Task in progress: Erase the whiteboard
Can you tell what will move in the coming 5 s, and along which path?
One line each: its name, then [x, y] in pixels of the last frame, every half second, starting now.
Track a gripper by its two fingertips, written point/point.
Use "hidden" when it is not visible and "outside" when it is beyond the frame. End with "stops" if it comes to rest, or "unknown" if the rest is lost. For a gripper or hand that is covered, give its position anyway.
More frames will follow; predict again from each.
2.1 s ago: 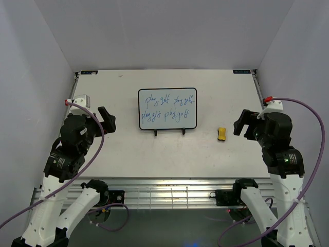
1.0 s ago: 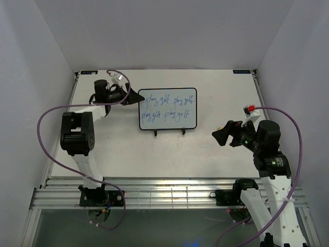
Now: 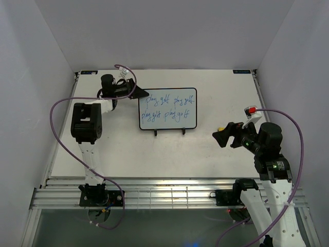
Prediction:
black-framed whiteboard: [168, 109] [168, 109] [168, 109] [163, 105] [161, 108] [156, 144] [155, 162] stops
yellow eraser: [222, 134] [222, 134] [222, 134] [222, 134] [222, 134] [222, 134] [222, 134] [221, 134] [175, 144] [140, 154] [140, 153]
robot's left gripper: [148, 94]/[149, 94] [150, 93]/[150, 93] [150, 93]/[150, 93] [148, 80]/[149, 80] [142, 86]/[142, 86] [140, 120]/[140, 120] [140, 138]/[140, 137] [140, 141]/[140, 140] stops
robot's right gripper: [213, 133]/[228, 130] [214, 132]/[229, 129] [214, 133]/[228, 131] [214, 131]/[229, 133] [216, 128]/[232, 131] [217, 130]/[228, 132] [218, 134]/[226, 135] [218, 134]/[223, 134] [171, 146]/[175, 143] [132, 157]/[136, 153] [142, 154]/[146, 150]

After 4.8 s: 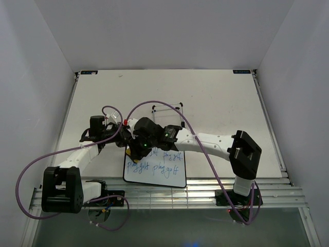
yellow eraser: [133, 155] [154, 148] [138, 152] [146, 146] [152, 146] [178, 153] [155, 151] [156, 148] [174, 149] [176, 156] [152, 163]
robot's right gripper: [132, 157]/[136, 153] [152, 150]/[156, 147] [132, 156]/[136, 153] [144, 148]/[148, 145] [149, 145]/[153, 143] [176, 155]/[181, 153] [158, 154]/[162, 152] [147, 149]/[151, 147] [175, 151]/[179, 150] [179, 154]/[183, 153] [146, 166]/[149, 163]

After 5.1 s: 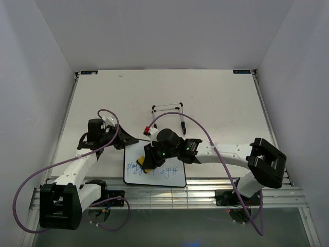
yellow eraser: [144, 165] [183, 167] [168, 174] [159, 172] [172, 168] [151, 168] [144, 162] [136, 167] [134, 173] [147, 177] [133, 177]
robot's right gripper: [143, 166]/[146, 163] [180, 167]/[184, 166] [168, 176]/[171, 174] [152, 174]/[156, 172] [177, 168]/[182, 167] [137, 172]/[141, 169] [140, 165]/[144, 162] [134, 169]/[138, 165] [132, 175]/[135, 171] [149, 179]/[152, 175] [129, 181]/[133, 176]

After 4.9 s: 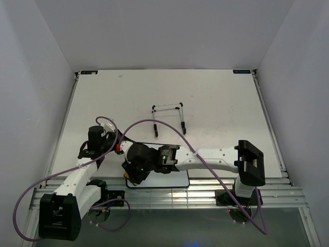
black-framed whiteboard: [156, 166] [157, 166] [157, 166] [157, 166] [156, 166] [157, 165] [157, 165] [157, 165] [155, 166] [154, 162] [157, 141]
yellow eraser: [132, 178] [137, 168] [143, 158] [169, 156] [170, 162] [145, 172] [177, 146] [217, 146] [221, 148] [225, 150] [225, 150]
robot's left gripper: [137, 145]/[138, 144] [137, 145]/[138, 144] [137, 145]/[138, 145] [137, 145]/[138, 145] [137, 145]/[138, 144] [137, 145]/[138, 145] [137, 144]/[137, 144] [136, 145]/[137, 144] [136, 145]/[137, 145] [136, 139]/[137, 138] [137, 123]/[138, 122]
robot's right gripper: [131, 181]/[134, 176] [129, 178]/[133, 173] [141, 160]/[145, 157] [173, 157]/[177, 155] [174, 161]/[178, 159] [142, 176]/[145, 172] [172, 147]/[177, 146] [215, 147]/[220, 148] [214, 147]/[224, 149] [215, 145]/[230, 148] [215, 143]/[231, 145]

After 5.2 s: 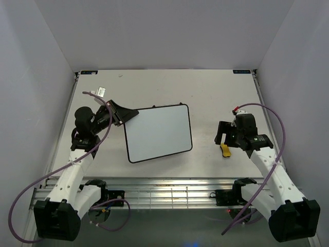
black-framed whiteboard: [158, 133] [162, 106] [164, 102] [167, 105] [170, 108] [170, 109] [168, 110] stops
robot's left gripper: [138, 111]/[138, 111] [143, 86]/[144, 86] [149, 80]/[149, 81] [152, 83]/[152, 83] [154, 88]/[154, 88] [152, 91]/[152, 91] [149, 94]/[149, 94] [147, 99]/[148, 100] [146, 96]/[148, 101] [117, 79]/[128, 78] [97, 90]/[111, 83]
robot's right gripper: [216, 140]/[232, 142] [214, 138]/[229, 138] [212, 140]/[227, 139] [212, 141]/[227, 139] [212, 141]/[227, 139] [211, 142]/[226, 139] [211, 142]/[226, 139] [211, 142]/[226, 139] [211, 142]/[226, 139] [213, 140]/[229, 138] [228, 125]/[247, 126]

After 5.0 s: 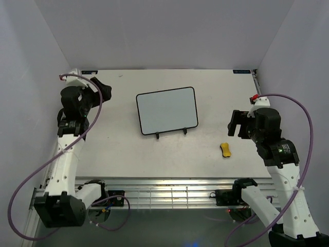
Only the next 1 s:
robot's left gripper: [95, 93]/[110, 86] [93, 110]/[111, 110] [89, 126]/[109, 127]
robot's right gripper: [229, 125]/[248, 126] [237, 126]/[257, 127] [239, 135]/[260, 135]

